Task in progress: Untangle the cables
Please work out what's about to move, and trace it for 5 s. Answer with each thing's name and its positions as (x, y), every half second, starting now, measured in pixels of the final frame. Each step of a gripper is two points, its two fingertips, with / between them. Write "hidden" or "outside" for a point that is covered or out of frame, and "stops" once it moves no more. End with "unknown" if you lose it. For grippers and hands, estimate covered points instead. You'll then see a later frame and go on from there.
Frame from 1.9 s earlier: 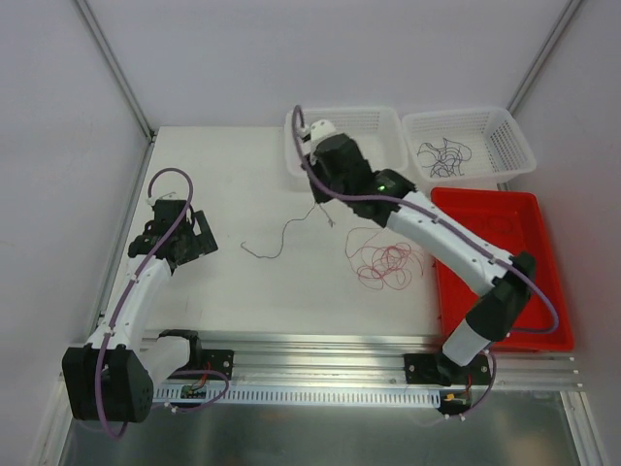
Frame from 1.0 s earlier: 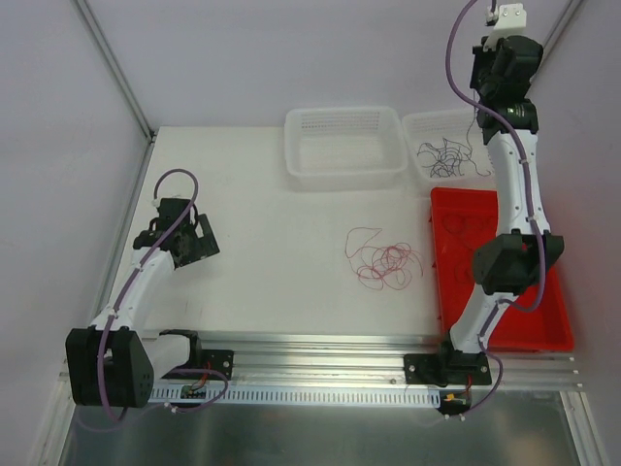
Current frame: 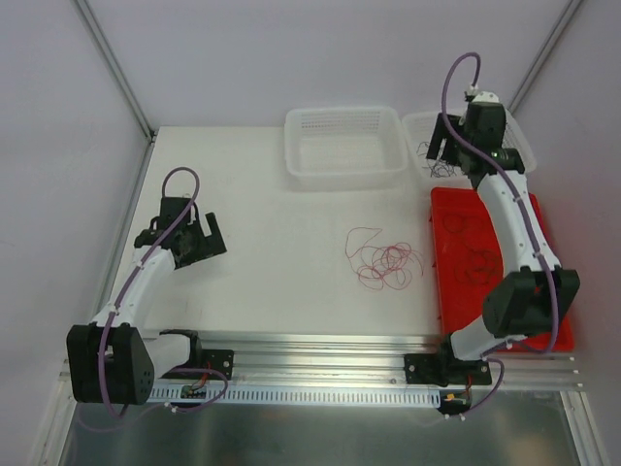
short red cable: (376, 255) (376, 255) (336, 266) (325, 268) (325, 267) (325, 267) (329, 264) (351, 224) (375, 202) (383, 181) (364, 158)
long red cable: (386, 263) (386, 263) (339, 274) (325, 278) (325, 278) (325, 278) (326, 276) (299, 266) (281, 267) (277, 272) (288, 276)
coiled red cable: (388, 264) (388, 264) (336, 275) (321, 279) (321, 279) (321, 279) (322, 278) (289, 269) (271, 269) (269, 273) (281, 278)
robot's left gripper: (190, 261)/(223, 250) (198, 254)/(230, 245) (202, 253)/(235, 246) (236, 260)/(267, 255) (272, 272)/(298, 268) (291, 277)/(306, 275) (297, 273)/(298, 273) (266, 266)/(266, 265) (225, 265)/(226, 265) (249, 266)/(251, 266) (256, 276)/(270, 273)
robot's right gripper: (434, 149)/(465, 155) (386, 266)/(396, 267) (334, 283)/(341, 283) (322, 264)/(340, 262) (333, 249)/(351, 242) (325, 256)/(339, 249) (339, 247)/(339, 247) (386, 199)/(386, 199) (436, 150)/(436, 150) (400, 164)/(400, 164) (372, 97)/(372, 97)

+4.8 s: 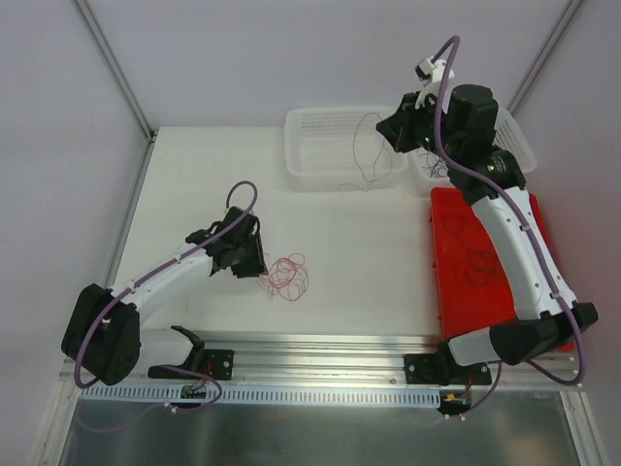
short red cable: (370, 158) (351, 158) (337, 158) stops
long red cable: (288, 276) (288, 276) (288, 276) (288, 276) (288, 276) (288, 276) (288, 277) (298, 264) (319, 235) (334, 231) (339, 231)
coiled red cable: (281, 278) (281, 278) (281, 278) (281, 278) (281, 278) (281, 278) (278, 280) (275, 280) (268, 276) (250, 276) (239, 276)
robot's left gripper: (259, 273)/(266, 271) (248, 286)/(274, 280) (246, 290)/(273, 284) (247, 288)/(272, 282) (251, 284)/(271, 279) (258, 287)/(278, 284) (271, 275)/(291, 272) (284, 279)/(289, 278) (265, 271)/(266, 271) (245, 271)/(246, 271) (230, 270)/(231, 270)
robot's right gripper: (379, 125)/(379, 125) (362, 69)/(362, 69) (354, 124)/(376, 122) (331, 212)/(352, 211) (307, 265)/(319, 266) (304, 271)/(311, 273) (309, 273)/(309, 273) (314, 266)/(314, 266) (372, 203)/(372, 203) (439, 173)/(439, 173) (469, 177)/(469, 177)

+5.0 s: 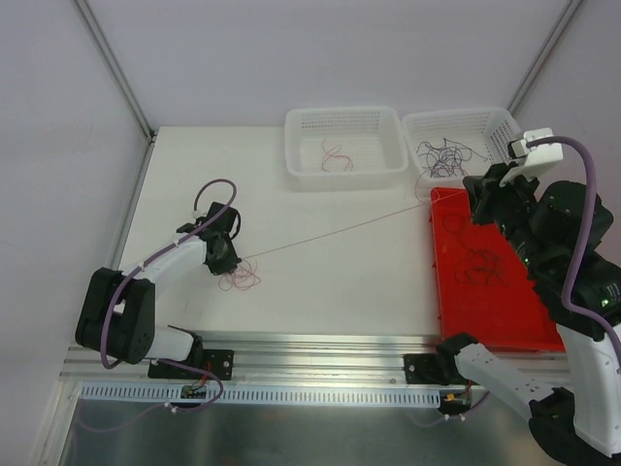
long red cable: (340, 231) (330, 261) (326, 268) (322, 275) (320, 278) (319, 277) (319, 267) (313, 268) stops
coiled red cable: (239, 276) (243, 273) (247, 277) (252, 281) (254, 282) (254, 282) (264, 276) (263, 276) (255, 281) stops
robot's left gripper: (230, 270)/(231, 270) (235, 268)/(236, 268) (246, 276)/(247, 276) (250, 279)/(251, 279) (250, 279)/(251, 279) (251, 280)/(252, 280) (254, 276)/(255, 276) (248, 279)/(254, 278) (234, 279)/(262, 272) (236, 295)/(260, 284) (246, 294)/(251, 292)
robot's right gripper: (469, 177)/(469, 177) (412, 221)/(412, 221) (360, 246)/(379, 239) (318, 264)/(330, 255) (311, 264)/(319, 256) (315, 259)/(315, 258) (332, 239)/(332, 239) (360, 202)/(360, 202) (335, 239)/(346, 231) (308, 278)/(323, 264) (316, 266)/(317, 265)

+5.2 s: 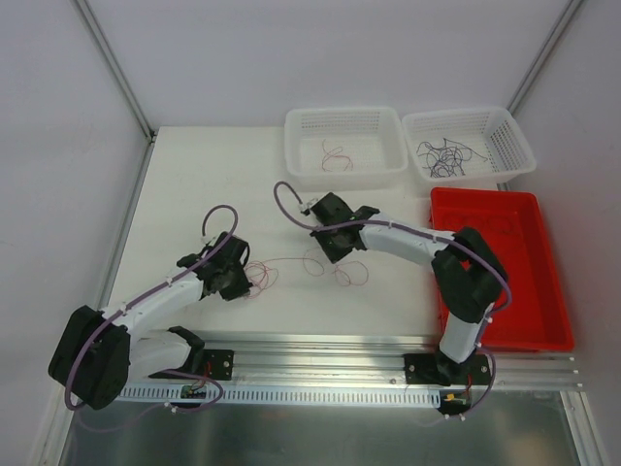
long red cable: (312, 268) (326, 218) (341, 203) (347, 199) (360, 187) (346, 226) (331, 268) (332, 282) stops
coiled red cable: (256, 278) (259, 272) (258, 263) (255, 263) (229, 252) (235, 250) (246, 253) (243, 254) (243, 256) (253, 259) (259, 260)
robot's left gripper: (247, 292)/(248, 291) (243, 278)/(244, 277) (233, 274)/(245, 268) (218, 283)/(246, 269) (193, 276)/(224, 259) (201, 244)/(224, 233) (223, 258)/(249, 249) (223, 252)/(246, 236) (238, 249)/(244, 244) (250, 256)/(251, 255) (259, 256)/(260, 256)
robot's right gripper: (332, 257)/(332, 257) (407, 167)/(407, 167) (440, 145)/(440, 145) (452, 134)/(452, 134) (496, 133)/(496, 133) (438, 165)/(438, 165) (382, 239)/(394, 238) (327, 250)/(342, 241) (290, 244)/(304, 233) (276, 252)/(289, 243) (269, 254)/(281, 245)

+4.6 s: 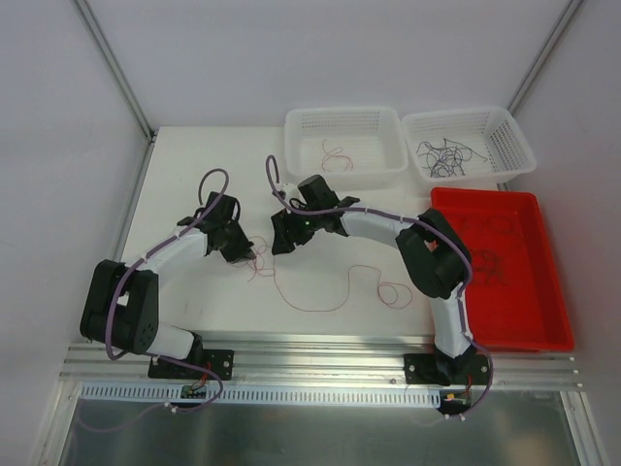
long red cable: (335, 283) (336, 284) (337, 285) (338, 286) (338, 282) (354, 255) (384, 256) (380, 266) (376, 273) (377, 272) (377, 265)
coiled red cable: (256, 260) (260, 261) (264, 261) (264, 261) (261, 260) (249, 259) (246, 263) (248, 271) (247, 276) stops
robot's left gripper: (254, 256)/(254, 255) (262, 257)/(262, 257) (263, 255)/(264, 254) (263, 254)/(264, 254) (256, 256)/(257, 256) (241, 260)/(242, 260) (237, 264)/(240, 263) (249, 276)/(264, 271) (242, 250)/(273, 246) (218, 243)/(252, 242) (210, 246)/(245, 246)
robot's right gripper: (273, 252)/(285, 243) (270, 254)/(282, 246) (270, 256)/(279, 250) (273, 255)/(273, 254) (298, 257)/(298, 257) (375, 208)/(375, 208) (396, 183)/(396, 183) (397, 259)/(400, 260) (385, 274)/(416, 281) (379, 278)/(408, 286) (394, 279)/(394, 279)

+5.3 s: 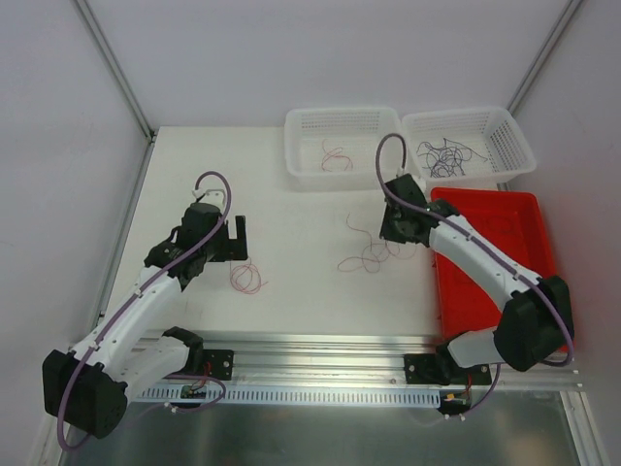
long red cable: (375, 250) (374, 156) (349, 182) (345, 188) (345, 188) (345, 188) (351, 180) (351, 141) (354, 159) stops
robot's left gripper: (210, 246)/(245, 246) (209, 246)/(244, 246) (210, 249)/(245, 249) (209, 249)/(243, 249) (207, 248)/(242, 247) (205, 248)/(240, 246) (206, 249)/(241, 247) (206, 250)/(241, 248) (207, 252)/(241, 250) (212, 255)/(245, 252) (223, 267)/(251, 256)
robot's right gripper: (387, 235)/(387, 235) (386, 102)/(386, 102) (351, 124)/(366, 122) (361, 152)/(385, 151) (353, 213)/(372, 217) (353, 225)/(363, 227) (364, 192)/(364, 192) (382, 77)/(382, 77) (361, 115)/(384, 115) (364, 143)/(396, 142) (356, 222)/(385, 216)

